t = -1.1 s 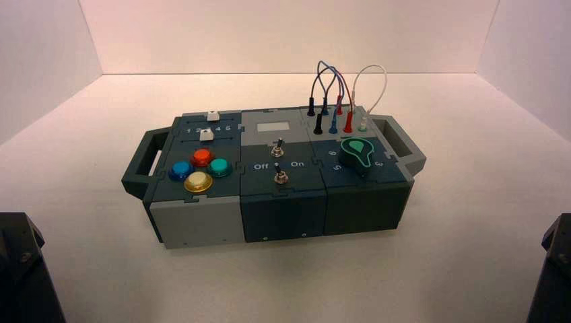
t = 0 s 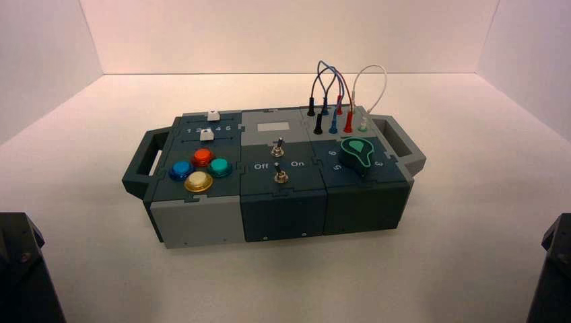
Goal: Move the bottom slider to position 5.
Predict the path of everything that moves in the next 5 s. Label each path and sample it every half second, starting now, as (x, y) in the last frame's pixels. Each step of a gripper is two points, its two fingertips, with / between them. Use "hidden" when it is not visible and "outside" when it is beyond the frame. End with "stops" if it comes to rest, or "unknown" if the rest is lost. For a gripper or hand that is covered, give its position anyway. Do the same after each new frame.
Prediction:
robot's left gripper: outside outside (89, 16)/(89, 16) (93, 45)/(93, 45) (99, 47)/(100, 47) (118, 71)/(118, 71) (158, 91)/(159, 91) (178, 116)/(178, 116) (185, 124)/(185, 124) (192, 123)/(193, 123) (200, 131)/(200, 131)
robot's right gripper: outside outside (407, 15)/(407, 15) (393, 28)/(393, 28) (372, 37)/(372, 37) (357, 48)/(357, 48) (352, 53)/(353, 52) (346, 55)/(346, 55) (336, 62)/(337, 62) (327, 71)/(328, 71) (327, 71)/(327, 71)

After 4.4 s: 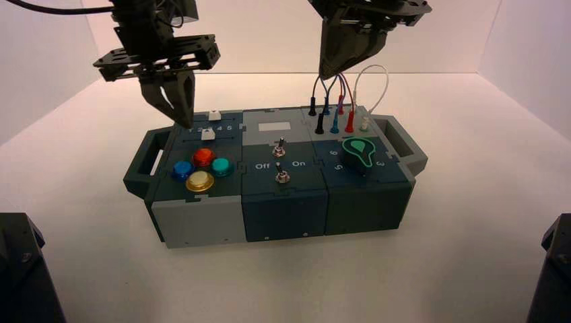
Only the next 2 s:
white slider knob: (208, 135) (209, 135) (210, 135) (217, 134) (226, 134)
robot's left gripper: (190, 123)/(190, 123) (199, 129)/(199, 129) (202, 132)/(203, 132) (209, 134)/(210, 134) (224, 134)/(225, 134)

